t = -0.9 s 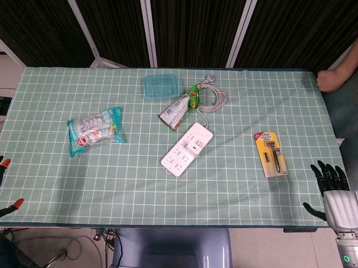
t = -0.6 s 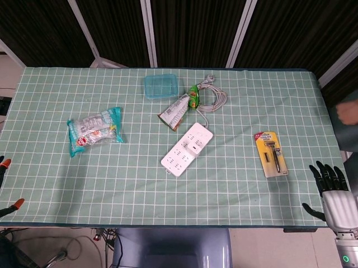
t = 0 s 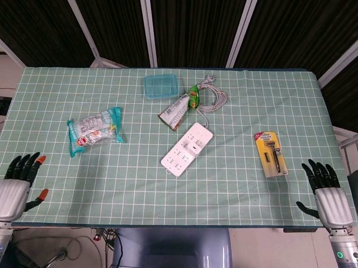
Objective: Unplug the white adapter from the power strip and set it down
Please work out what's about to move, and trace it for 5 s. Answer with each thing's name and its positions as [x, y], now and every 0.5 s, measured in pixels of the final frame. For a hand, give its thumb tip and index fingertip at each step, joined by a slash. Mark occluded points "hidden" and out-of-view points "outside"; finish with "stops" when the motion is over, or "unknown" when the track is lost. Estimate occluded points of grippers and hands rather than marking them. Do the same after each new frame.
left robot hand: [46, 190]/[44, 157] [109, 178]/[121, 152] [153, 181]/[168, 161] [160, 184]/[175, 164] [164, 186]/[179, 166] stops
right robot hand: [297, 203]/[303, 164] [284, 189]/[285, 150] [260, 175]/[253, 135] [234, 167]/[219, 131] [215, 161]/[196, 130] [208, 160]/[191, 135] [203, 159]/[187, 137] [200, 157]/[186, 138] stops

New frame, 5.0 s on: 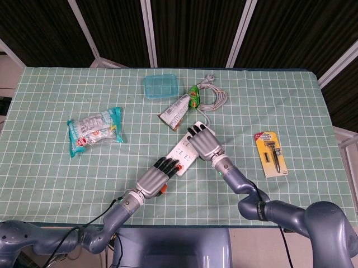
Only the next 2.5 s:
white adapter: hidden hidden [191, 146] [199, 141] [225, 142] [229, 156]
left robot hand: [166, 186]/[181, 166] [166, 186]/[181, 166] [167, 186]/[182, 167] [165, 184]/[179, 165] [150, 171]/[161, 146] [110, 166]/[114, 134]
right robot hand: [199, 155]/[187, 137] [199, 155]/[187, 137] [197, 153]/[186, 135] [206, 148]/[196, 130] [232, 151]/[224, 130] [250, 153]/[243, 126]

